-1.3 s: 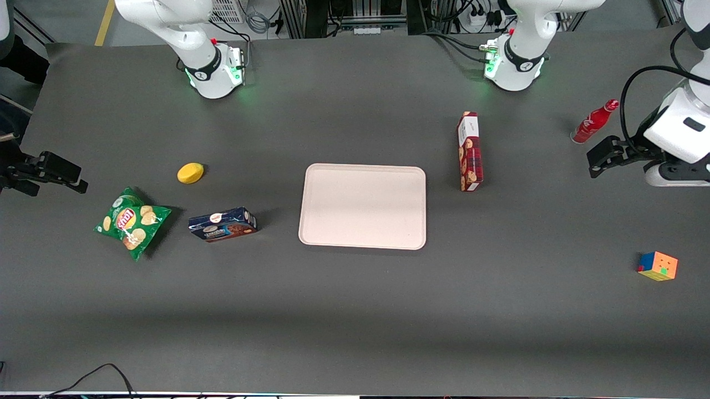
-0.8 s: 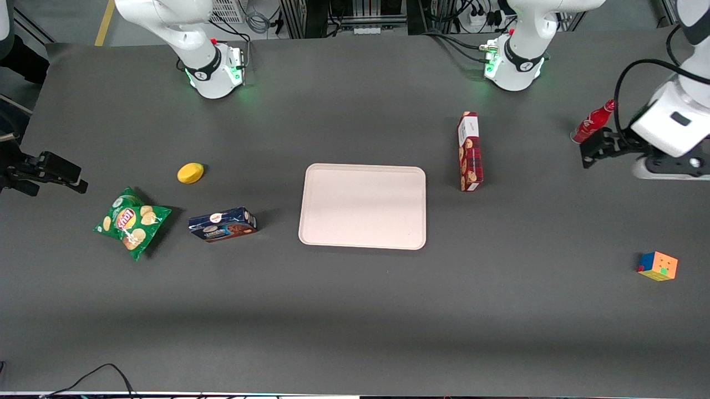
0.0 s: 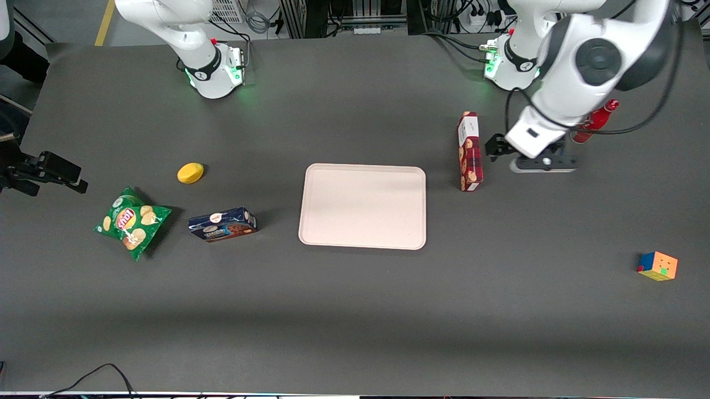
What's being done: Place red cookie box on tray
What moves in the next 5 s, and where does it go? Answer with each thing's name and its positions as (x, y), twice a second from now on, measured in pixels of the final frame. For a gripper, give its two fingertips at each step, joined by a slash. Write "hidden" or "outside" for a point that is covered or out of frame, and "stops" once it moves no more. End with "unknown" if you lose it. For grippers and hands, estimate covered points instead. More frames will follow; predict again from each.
red cookie box: (470, 152) (470, 152) (470, 152) (470, 152) (470, 152) (469, 148) (457, 152) (428, 174) (409, 191) (408, 198) (409, 201)
gripper: (495, 153)/(532, 152) (478, 151)/(509, 149) (468, 145)/(497, 143) (464, 145)/(492, 143) (471, 146)/(479, 145) (473, 142)/(479, 142) (459, 148)/(467, 148) (422, 173)/(430, 173) (407, 184)/(413, 183) (409, 195)/(415, 195) (406, 198)/(420, 197)

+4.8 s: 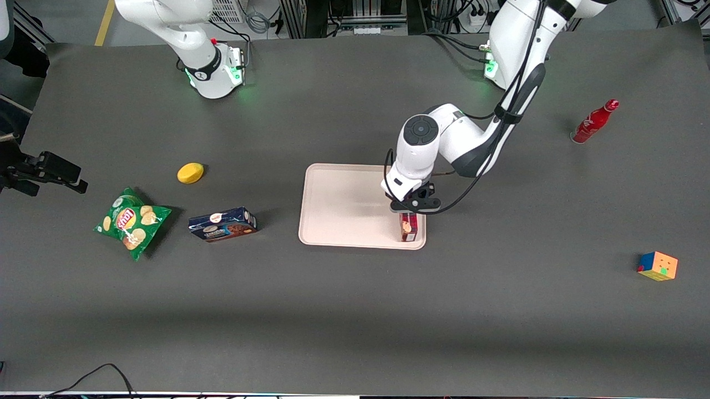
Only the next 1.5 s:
gripper: (408, 196)/(416, 195) (400, 202)/(428, 200) (438, 203)/(472, 201) (525, 182)/(569, 181)

